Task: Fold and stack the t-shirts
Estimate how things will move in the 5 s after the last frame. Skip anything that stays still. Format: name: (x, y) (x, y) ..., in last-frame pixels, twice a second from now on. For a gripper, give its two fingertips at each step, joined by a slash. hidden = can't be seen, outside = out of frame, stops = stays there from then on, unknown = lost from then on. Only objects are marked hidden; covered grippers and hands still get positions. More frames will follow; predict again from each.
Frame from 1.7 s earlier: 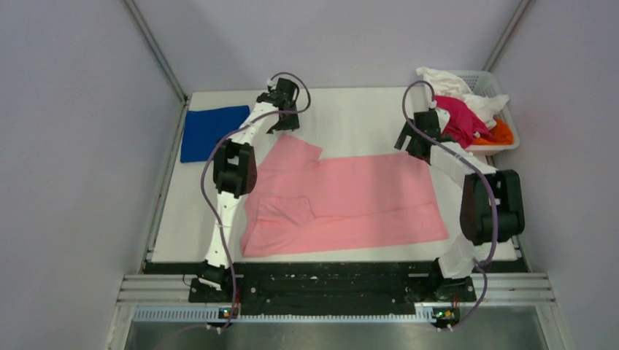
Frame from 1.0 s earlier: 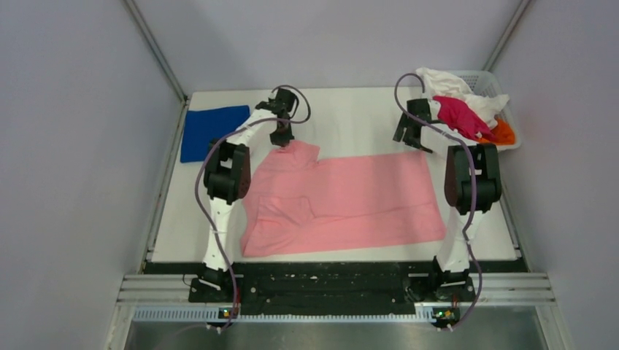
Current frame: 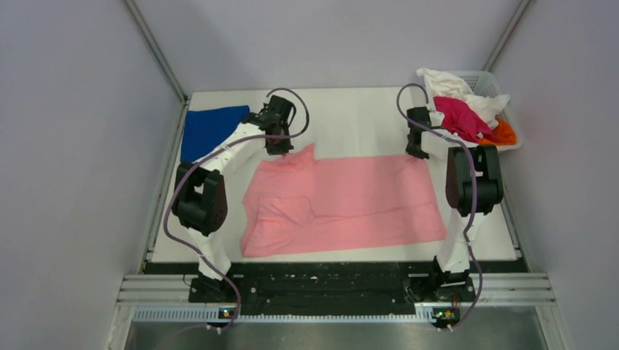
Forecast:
pink t-shirt: (339, 204) (342, 210) (344, 214) (345, 217) (344, 218) (339, 212) (338, 194) (334, 180) stops
robot's left gripper: (284, 153)/(284, 153) (279, 171)/(279, 171) (267, 195)/(267, 195) (265, 220)/(265, 220) (245, 237)/(273, 229) (272, 216)/(297, 205) (301, 139)/(320, 127) (333, 113)/(341, 96) (326, 109)/(339, 94) (303, 165)/(324, 162) (296, 255)/(308, 254)
robot's right gripper: (418, 155)/(419, 156) (421, 155)/(421, 155) (428, 162)/(429, 162) (430, 176)/(431, 176) (415, 184)/(441, 195) (374, 193)/(399, 200) (349, 215)/(372, 217) (320, 236)/(340, 230) (332, 207)/(355, 205) (357, 229)/(378, 231) (365, 249)/(376, 251)

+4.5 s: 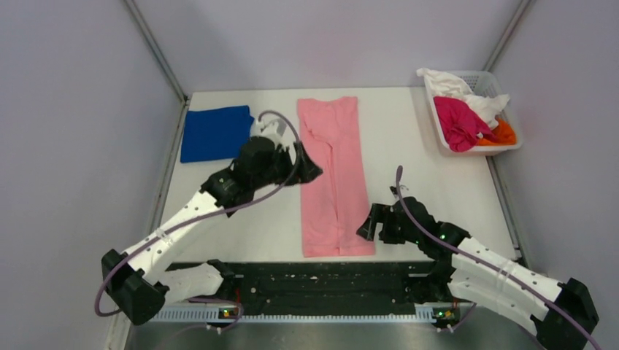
pink t-shirt: (334, 178) (334, 178) (334, 178) (333, 175) (332, 157) (332, 146) stops
robot's left gripper: (301, 175)/(322, 172) (296, 255)/(309, 254) (307, 254)/(311, 253) (311, 244)/(311, 244) (314, 176)/(314, 176) (304, 151)/(304, 151) (298, 152)/(314, 143) (287, 171)/(307, 159) (273, 199)/(295, 188) (279, 198)/(300, 188) (299, 191)/(309, 187)
robot's right gripper: (358, 231)/(378, 233) (365, 249)/(376, 251) (365, 249)/(369, 250) (363, 246)/(364, 246) (354, 180)/(355, 180) (359, 152)/(359, 152) (354, 145)/(366, 150) (350, 153)/(371, 161) (326, 150)/(347, 153) (334, 138)/(357, 142) (356, 180)/(375, 185)

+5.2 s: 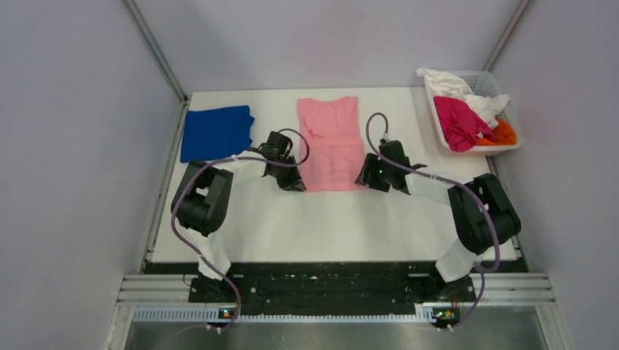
pink t-shirt: (332, 145) (328, 170) (324, 195) (323, 177) (322, 166) (320, 162) (320, 161) (321, 161) (300, 154) (264, 132) (241, 118)
robot's left gripper: (304, 190)/(305, 189) (302, 200)/(302, 200) (290, 238)/(290, 238) (291, 172)/(291, 172) (289, 141)/(289, 141) (275, 142)/(294, 134) (275, 160)/(297, 151) (288, 166)/(301, 161) (282, 151)/(282, 151) (244, 115)/(244, 115) (226, 101)/(226, 101)
robot's right gripper: (356, 182)/(368, 186) (357, 197)/(357, 197) (359, 238)/(360, 238) (359, 175)/(359, 175) (354, 142)/(354, 142) (339, 134)/(357, 137) (341, 137)/(362, 142) (360, 157)/(382, 162) (370, 161)/(395, 166) (373, 161)/(399, 165) (375, 161)/(401, 165)

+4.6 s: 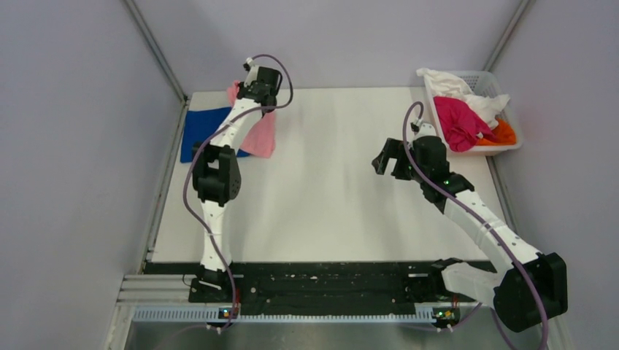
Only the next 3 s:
pink t-shirt: (251, 123) (236, 117) (225, 114) (221, 122) stops
robot's left gripper: (235, 111)/(235, 111) (224, 99)/(224, 99) (208, 99)/(208, 99) (198, 114)/(198, 114) (178, 112)/(200, 111) (190, 115)/(216, 103) (263, 188)/(288, 183)
robot's right gripper: (374, 161)/(399, 165) (375, 161)/(401, 165) (377, 162)/(403, 166) (379, 163)/(406, 168) (381, 163)/(407, 169) (386, 166)/(413, 173) (389, 191)/(415, 199)

